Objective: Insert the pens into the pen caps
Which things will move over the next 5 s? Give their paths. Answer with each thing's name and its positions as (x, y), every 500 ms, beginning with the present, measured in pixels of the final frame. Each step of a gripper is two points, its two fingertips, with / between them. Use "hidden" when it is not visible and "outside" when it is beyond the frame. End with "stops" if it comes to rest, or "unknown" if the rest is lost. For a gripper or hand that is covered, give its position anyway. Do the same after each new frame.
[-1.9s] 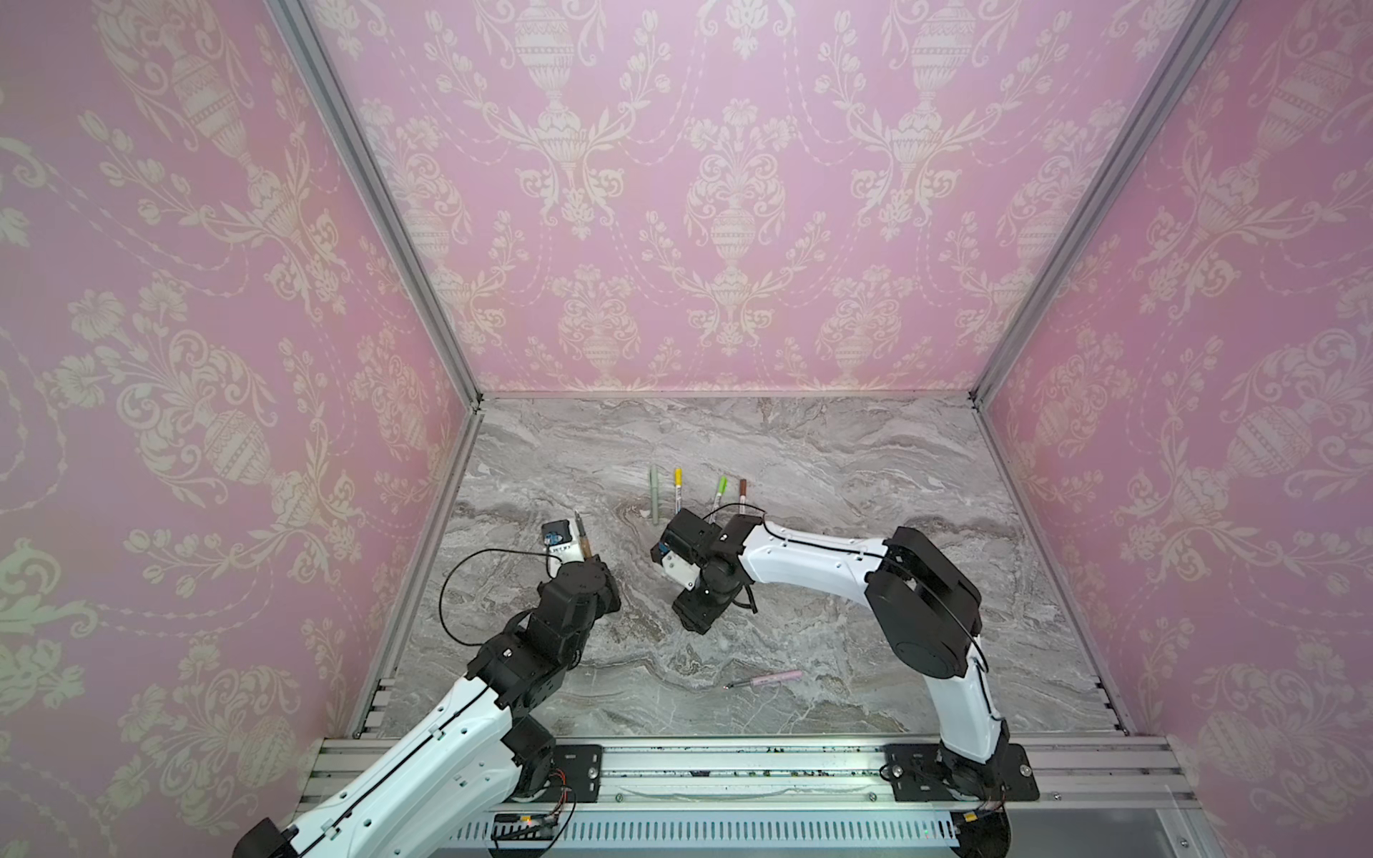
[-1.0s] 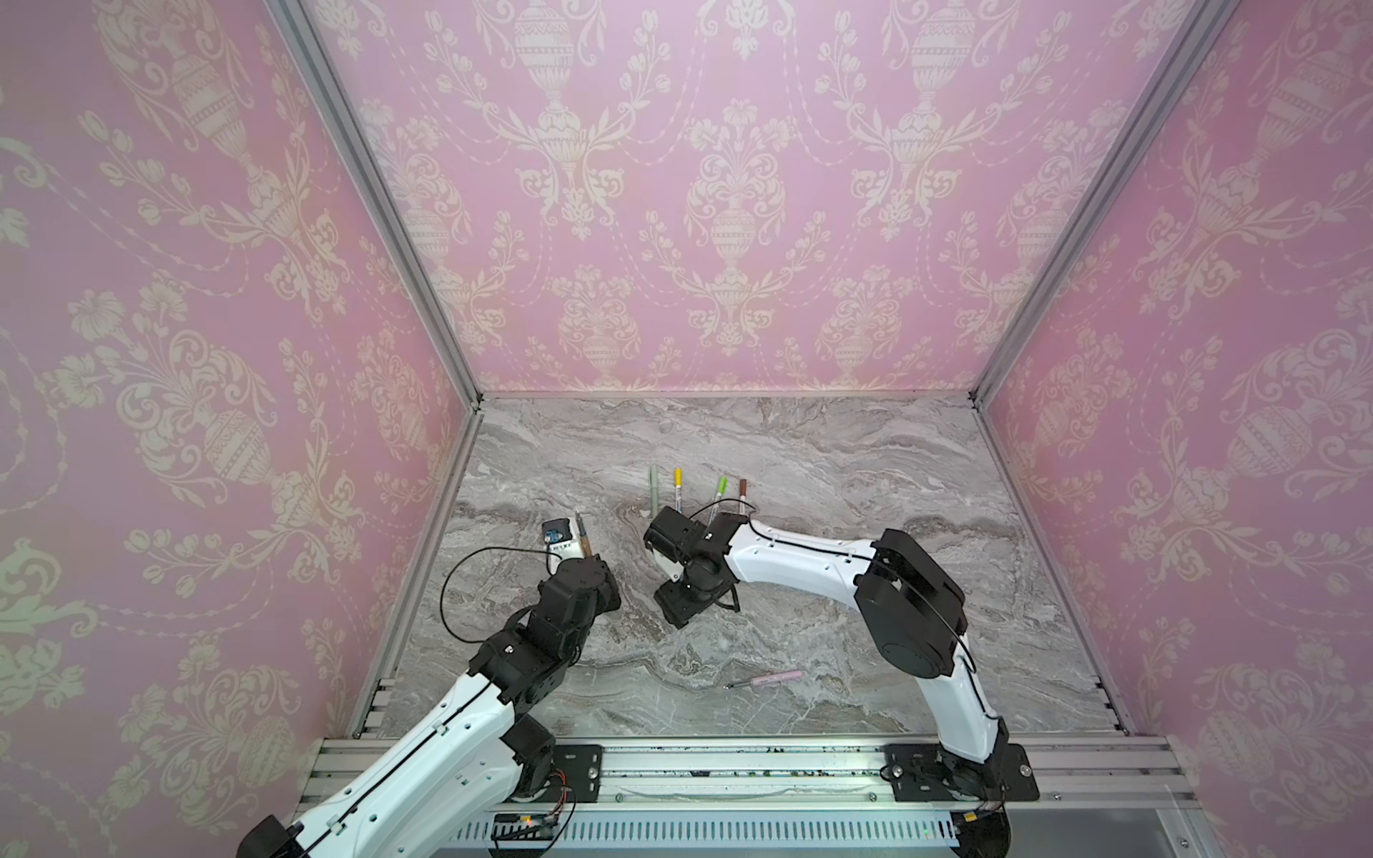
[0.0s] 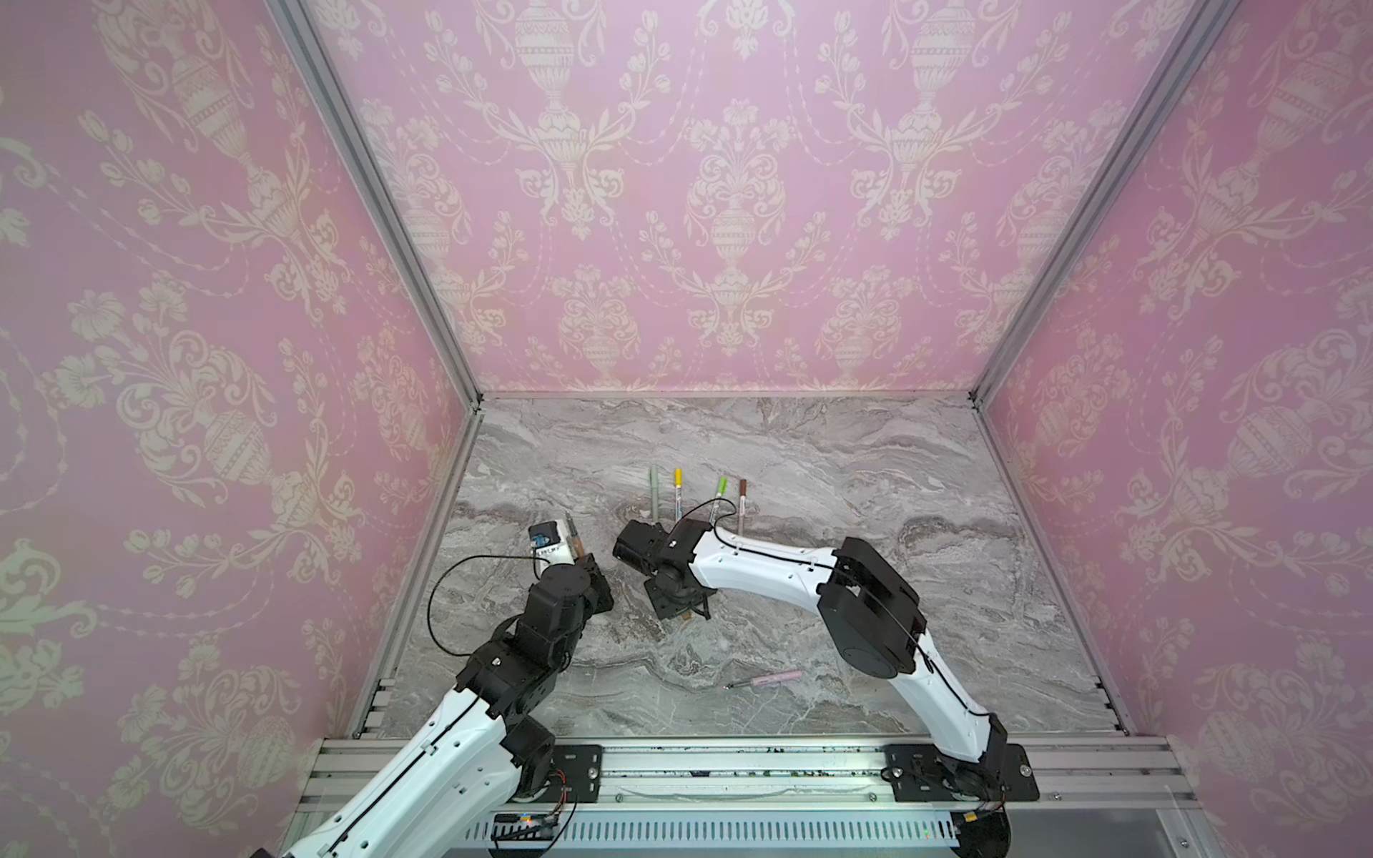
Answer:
brown pen: (577, 541) (615, 542) (652, 544) (674, 543) (686, 540) stops
robot's left gripper: (586, 559)/(591, 558) (587, 560)/(593, 559) (645, 559)/(650, 559) (693, 566)/(698, 567) stops
robot's right gripper: (676, 602)/(687, 597) (679, 599)/(686, 596) (728, 508)/(733, 508) (711, 485)/(715, 487) (698, 480)/(701, 482) (690, 485)/(693, 487) (688, 486)/(692, 488) (689, 491)/(693, 493) (688, 499)/(692, 500) (692, 516)/(696, 517) (686, 525)/(690, 526)

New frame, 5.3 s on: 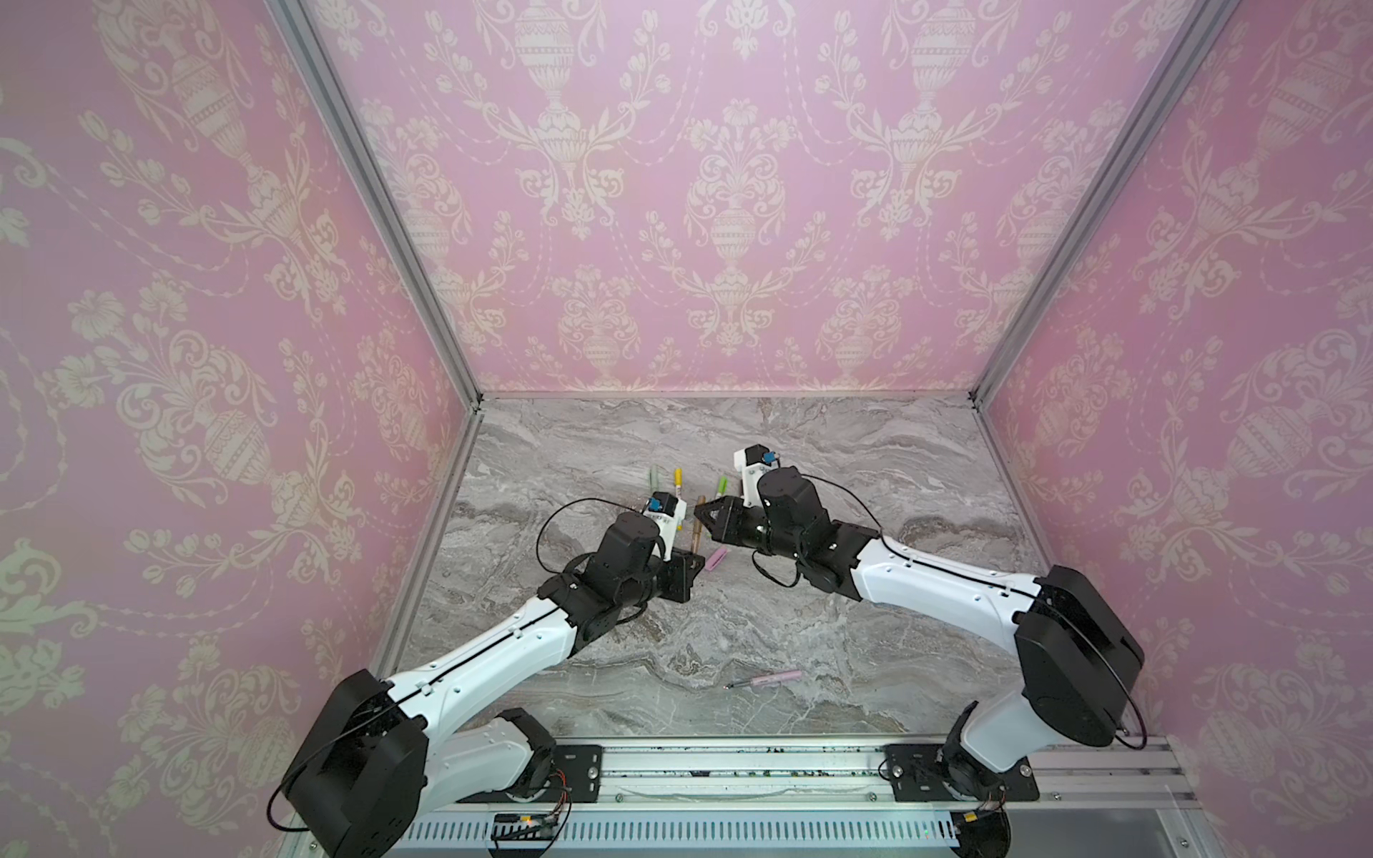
brown pen: (695, 534) (706, 511) (720, 513) (772, 519) stops
brown pen cap: (699, 511) (707, 481) (723, 483) (777, 478) hidden (777, 498) stops
pink pen: (766, 680) (766, 680) (766, 680) (766, 680) (766, 680) (766, 680) (766, 680) (766, 680) (766, 678) (764, 661) (761, 593)
robot's left gripper: (698, 559)/(703, 560) (713, 534)/(717, 536) (714, 537)/(720, 539) (693, 537)/(726, 547) (689, 543)/(724, 553) (689, 543)/(723, 553) (654, 522)/(698, 530) (636, 530)/(682, 530) (628, 536)/(673, 530) (628, 537)/(673, 530) (680, 536)/(717, 545)
robot's right gripper: (695, 513)/(699, 514) (700, 514)/(711, 515) (705, 518)/(709, 518) (776, 518)/(780, 518) (774, 521)/(779, 522) (766, 514)/(783, 517) (736, 579)/(762, 569) (744, 684)/(767, 651) (753, 689)/(768, 659) (749, 670)/(752, 665) (758, 557)/(762, 555)

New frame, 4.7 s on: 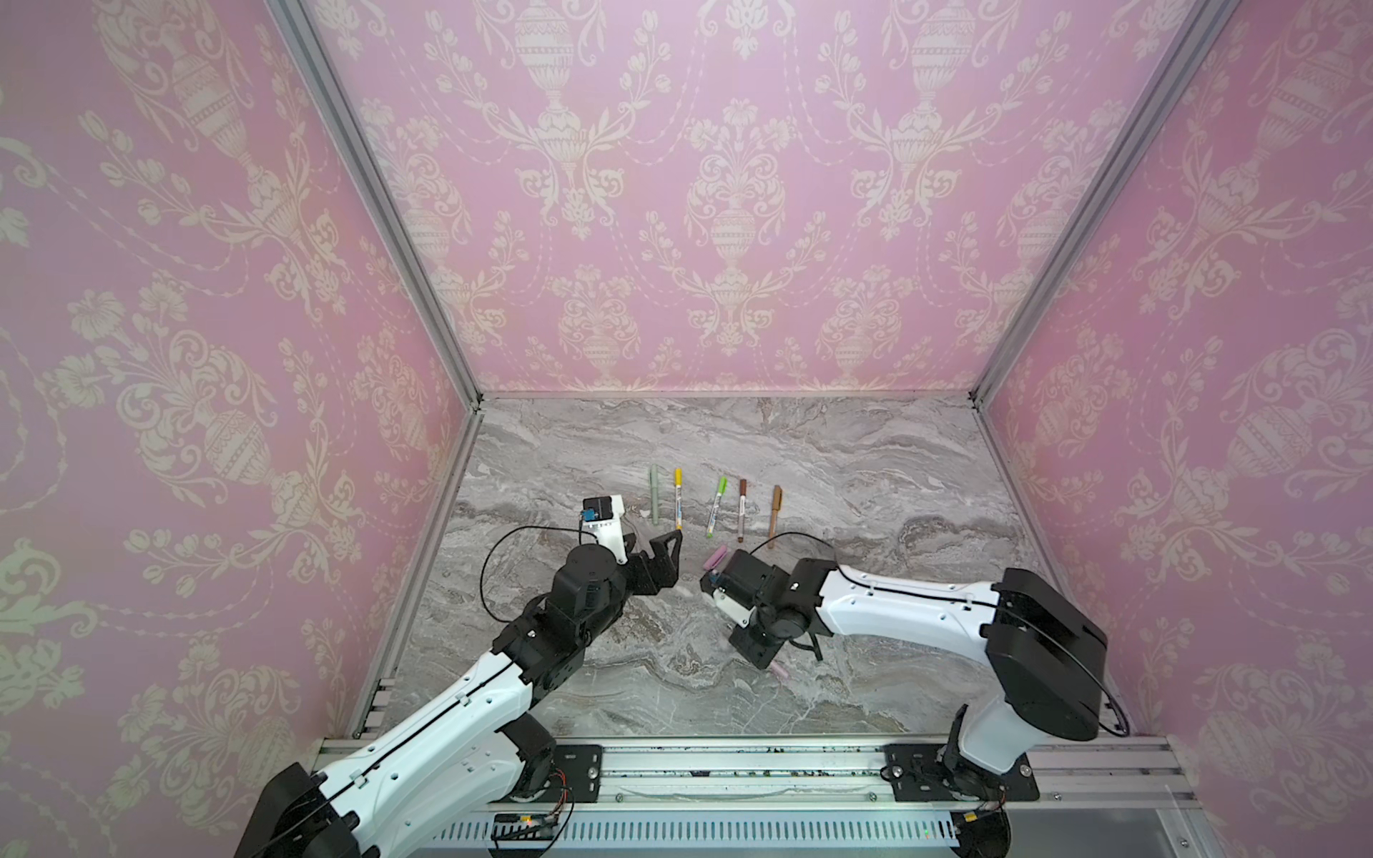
pink pen: (764, 652) (759, 553) (747, 538) (712, 528) (650, 537) (617, 532) (611, 530) (611, 530) (611, 530) (618, 531) (676, 537)
pink pen cap: (717, 558) (717, 558) hidden (717, 558) hidden hidden hidden hidden hidden hidden (734, 489)
robot's left gripper: (636, 538)/(680, 535) (713, 547)/(742, 559) (746, 556)/(758, 562) (719, 549)/(724, 551) (651, 550)/(657, 550) (623, 552)/(629, 551) (618, 553)/(623, 552) (619, 553)/(624, 553) (619, 553)/(624, 553) (621, 554)/(627, 553) (691, 561)/(697, 562)
robot's right gripper: (745, 645)/(748, 640) (754, 539)/(757, 539) (743, 527)/(747, 527) (743, 527)/(758, 528) (692, 560)/(725, 542) (677, 570)/(704, 545) (686, 570)/(713, 548) (693, 581)/(717, 561) (709, 583)/(719, 575) (709, 574)/(713, 571) (745, 492)/(750, 492)

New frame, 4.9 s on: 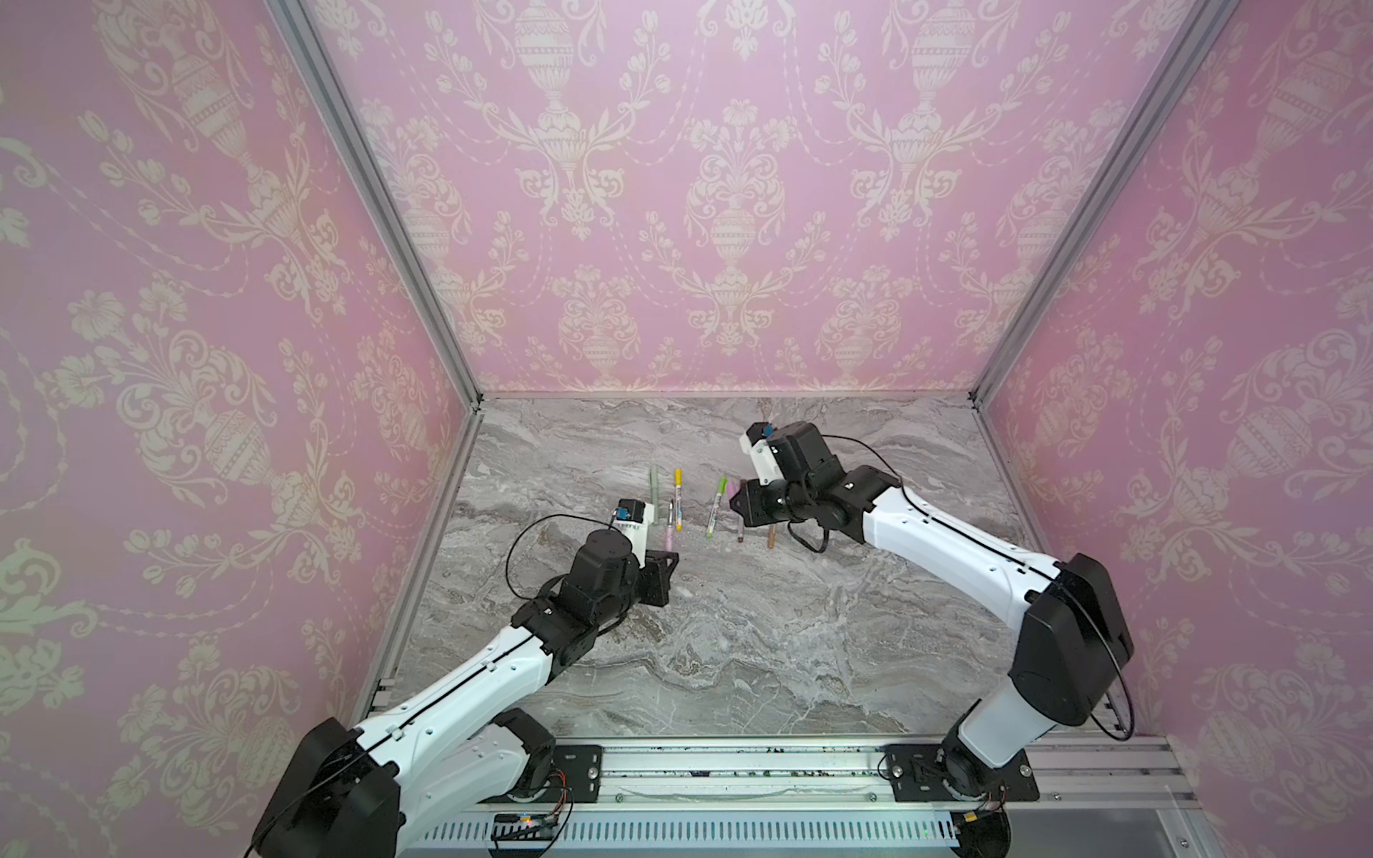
pink pen: (669, 536) (700, 542) (719, 545) (718, 545) (717, 543) (714, 541) (707, 541) (704, 543) (690, 546) (696, 538) (740, 520)
pink pen cap: (734, 491) (734, 480) (730, 477) (723, 483) (719, 489) (716, 492) (709, 500) (706, 511) (697, 520) (703, 511) (745, 490)
robot's left gripper: (672, 557)/(677, 558) (716, 569)/(720, 571) (717, 568)/(722, 570) (717, 567)/(722, 569) (717, 567)/(721, 569) (715, 566)/(720, 568) (710, 568)/(715, 569) (708, 566)/(713, 568) (696, 572)/(701, 573) (692, 565)/(698, 567) (736, 532)/(741, 534)
robot's right gripper: (732, 503)/(736, 503) (739, 485)/(742, 486) (730, 483)/(733, 484) (721, 492)/(724, 493) (718, 500)/(721, 501) (716, 502)/(719, 503) (708, 510)/(712, 510) (703, 524)/(706, 524) (691, 537)/(694, 537) (691, 530)/(695, 530) (762, 490)/(780, 491)

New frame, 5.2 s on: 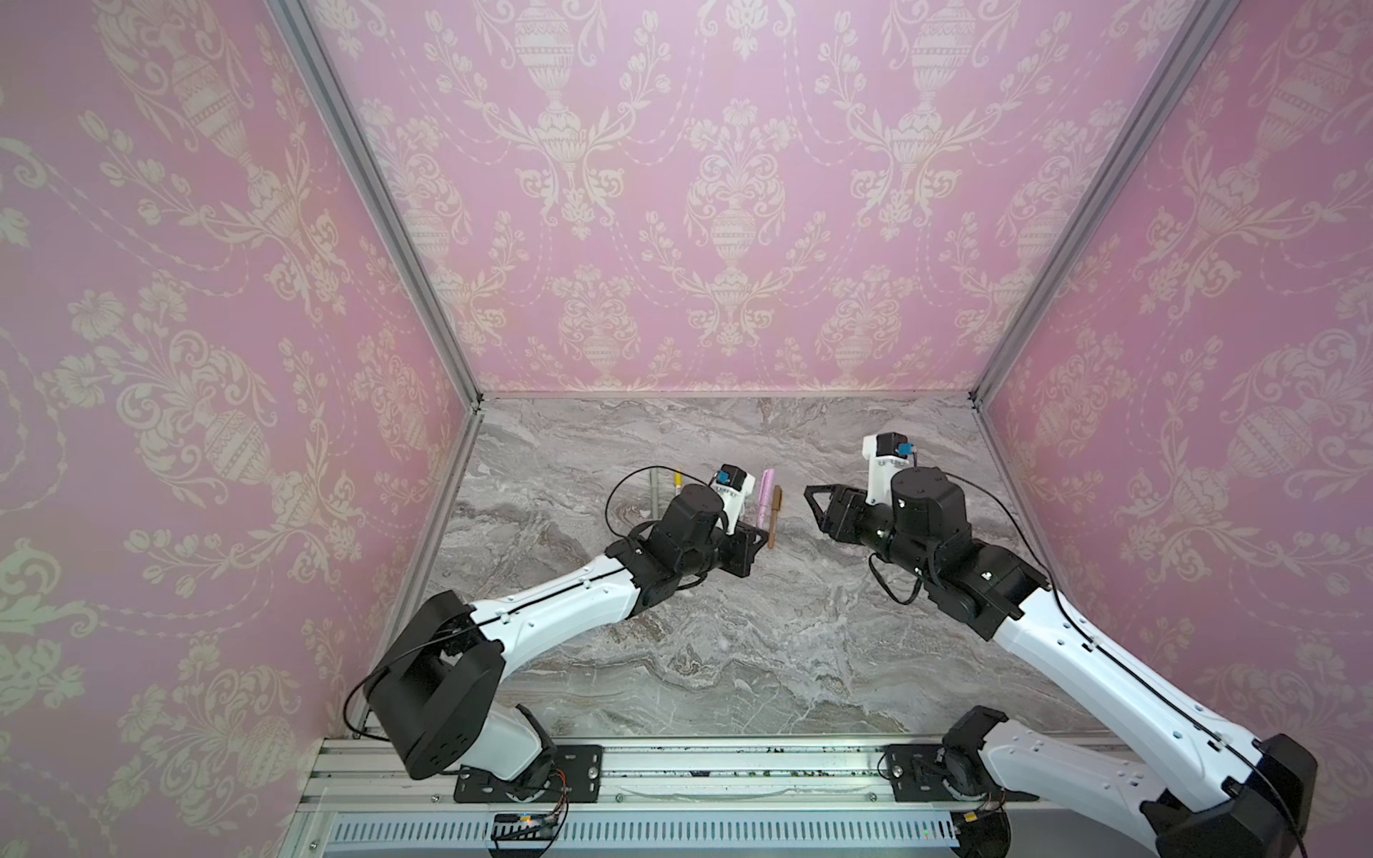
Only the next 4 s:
pink pen: (764, 513) (796, 511) hidden hidden (815, 534) stops
pink pen cap: (768, 483) (800, 487) hidden hidden (820, 511) stops
robot's left gripper: (761, 535)/(767, 537) (795, 533)/(801, 534) (801, 541)/(806, 541) (803, 538)/(813, 539) (790, 509)/(814, 512) (551, 476)/(602, 466) (477, 558)/(523, 527) (491, 536)/(544, 518) (522, 515)/(574, 508)
robot's right gripper: (807, 490)/(830, 495) (859, 508)/(884, 519) (861, 509)/(886, 520) (869, 505)/(894, 518) (878, 506)/(904, 519) (895, 507)/(925, 516) (886, 499)/(919, 502) (889, 518)/(922, 519) (892, 503)/(932, 507)

